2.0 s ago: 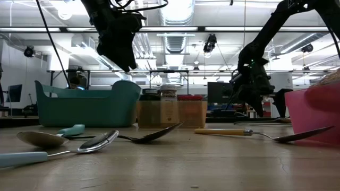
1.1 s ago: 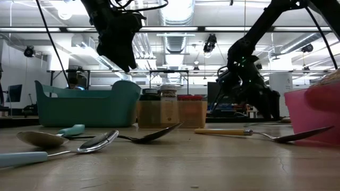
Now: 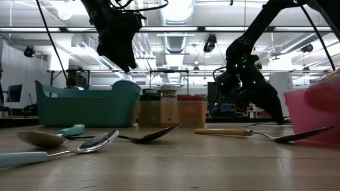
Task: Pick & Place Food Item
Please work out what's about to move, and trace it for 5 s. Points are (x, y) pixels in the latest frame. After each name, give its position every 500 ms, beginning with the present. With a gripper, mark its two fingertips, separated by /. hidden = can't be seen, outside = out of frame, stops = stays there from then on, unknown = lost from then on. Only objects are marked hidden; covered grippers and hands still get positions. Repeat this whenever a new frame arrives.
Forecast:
gold spoon with dark green handle: (273, 123) (270, 123) (269, 122) (264, 109) (256, 78) (232, 43) (217, 33) (204, 44) (194, 41) (192, 41) (191, 39)
robot's left gripper: (128, 72)/(134, 68) (128, 72)/(134, 68) (128, 72)/(134, 68) (128, 72)/(134, 68) (143, 63)/(150, 57) (165, 40)/(172, 29) (176, 11)/outside (177, 8)/outside (171, 15)/outside (169, 12)/outside (166, 14)/outside
robot's right gripper: (282, 124)/(283, 124) (279, 124)/(280, 124) (280, 124)/(280, 124) (272, 114)/(272, 114) (263, 86)/(263, 86) (228, 39)/(228, 39) (217, 32)/(217, 32) (206, 43)/(206, 43) (197, 43)/(197, 43) stops

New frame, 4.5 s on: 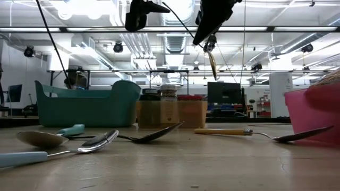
gold spoon with dark green handle: (192, 41) (191, 39) (189, 38) (189, 37) (189, 37) (190, 38) (189, 38) (172, 27) (157, 10) hidden hidden
robot's left gripper: (169, 12)/outside (166, 14)/outside (169, 14)/(170, 6) (167, 11)/(168, 4) (166, 12)/(166, 12) (164, 18)/(164, 18) (163, 18)/(163, 18) (153, 14)/(153, 14) outside outside outside
robot's right gripper: (195, 43)/(195, 43) (196, 43)/(196, 43) (194, 39)/(194, 39) (193, 39)/(193, 40) (194, 39)/(193, 40) (193, 41)/(193, 41) (187, 33)/(186, 38) (186, 18)/(190, 22) (193, 8)/(199, 15) (173, 3)/(179, 13) outside

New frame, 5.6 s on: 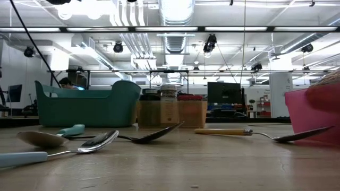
robot's left gripper: outside outside outside outside outside outside outside outside outside outside (135, 2)/(135, 2)

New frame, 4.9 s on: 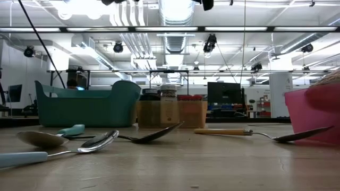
gold spoon with dark green handle: hidden (110, 24) (93, 61) (84, 85) (87, 94) (86, 104) (86, 113) hidden hidden hidden hidden
robot's left gripper: outside (102, 27)/(102, 27) (85, 65)/(85, 65) (77, 86)/(77, 86) (85, 99)/(85, 99) (83, 109)/(83, 109) (86, 118)/(86, 118) (82, 122)/(82, 123) (85, 112)/(85, 113) (85, 86)/(84, 85) (94, 64)/(90, 61)
robot's right gripper: outside (177, 8)/(184, 25) (196, 37)/(201, 53) (198, 37)/(201, 53) (198, 37)/(201, 52) (198, 37)/(201, 53) (199, 36)/(201, 52) (200, 35)/(202, 51) (200, 35)/(202, 51) (200, 35)/(202, 51) (197, 33)/(201, 50)

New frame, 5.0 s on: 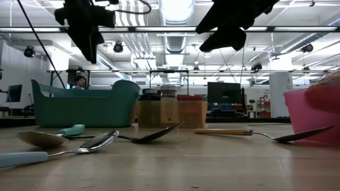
spoon with turquoise handle: (52, 136) (52, 136) (52, 136) (52, 136) (52, 136) (52, 136) (55, 136) (59, 130) (80, 102) (114, 60) (97, 79)
robot's left gripper: (94, 64)/(90, 61) (100, 57)/(88, 53) (92, 84)/(72, 83) (86, 117)/(60, 120) (90, 119)/(62, 123) (88, 125)/(60, 129) (82, 132)/(62, 134) (68, 135)/(63, 136) (76, 112)/(71, 112) (98, 69)/(96, 69) (85, 76)/(84, 76)
robot's right gripper: (197, 33)/(201, 50) (197, 32)/(199, 48) (197, 32)/(197, 46) (199, 37)/(200, 50) (202, 44)/(203, 57) (201, 42)/(202, 55) (199, 39)/(200, 53) (199, 39)/(200, 53) (199, 38)/(201, 53) (198, 36)/(199, 52) (197, 36)/(199, 51)

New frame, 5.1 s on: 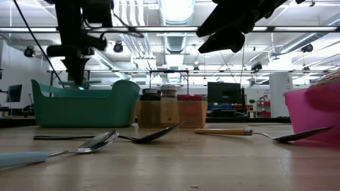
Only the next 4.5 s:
spoon with turquoise handle: (93, 83) (91, 96) (89, 102) hidden hidden hidden hidden hidden hidden hidden
teal plastic basket: (86, 105) (86, 105) (83, 104) (79, 103) (77, 103) (75, 103) stops
robot's left gripper: (81, 82)/(80, 83) (80, 98)/(79, 99) (76, 106)/(76, 106) (72, 117)/(72, 117) (69, 116)/(68, 117) (66, 113)/(66, 116) (76, 92)/(80, 92) (98, 67)/(96, 62) (116, 70)/(109, 63) (115, 113)/(103, 114)
robot's right gripper: (198, 36)/(199, 51) (197, 35)/(199, 51) (195, 31)/(197, 48) (195, 31)/(197, 48) (195, 31)/(197, 48) (195, 31)/(197, 48) (193, 24)/(195, 43) (194, 26)/(196, 44) (195, 27)/(197, 45) (196, 27)/(199, 46)

